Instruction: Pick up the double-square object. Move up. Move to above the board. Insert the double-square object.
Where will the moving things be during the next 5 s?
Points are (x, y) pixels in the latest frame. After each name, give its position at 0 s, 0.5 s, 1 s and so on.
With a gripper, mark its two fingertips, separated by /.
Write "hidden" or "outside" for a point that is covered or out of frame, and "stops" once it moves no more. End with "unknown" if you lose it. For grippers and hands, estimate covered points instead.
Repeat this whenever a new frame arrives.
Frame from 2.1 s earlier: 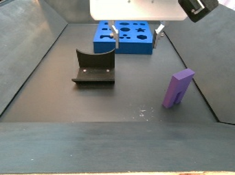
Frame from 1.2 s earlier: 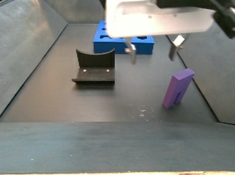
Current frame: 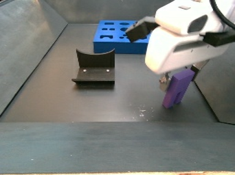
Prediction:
purple double-square peg: (178, 88) (179, 87) (179, 87) (178, 84) (177, 70) (178, 50) (182, 27) (187, 7) (177, 0) hidden hidden
gripper: (166, 90)/(189, 81) (173, 88)/(183, 84) (172, 86)/(183, 82) (171, 86)/(182, 82) (169, 70)/(180, 67) (170, 48)/(183, 46) (174, 23)/(187, 22) outside outside outside outside

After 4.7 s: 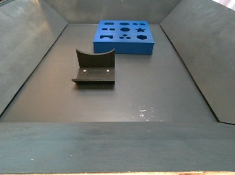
purple double-square peg: hidden hidden hidden hidden hidden hidden (112, 1) (112, 7) (108, 10) (108, 15) (108, 17)
gripper: outside outside outside outside outside outside outside (107, 7)/(117, 7) (102, 9)/(111, 9) (103, 13)/(112, 13) (104, 15)/(112, 15)

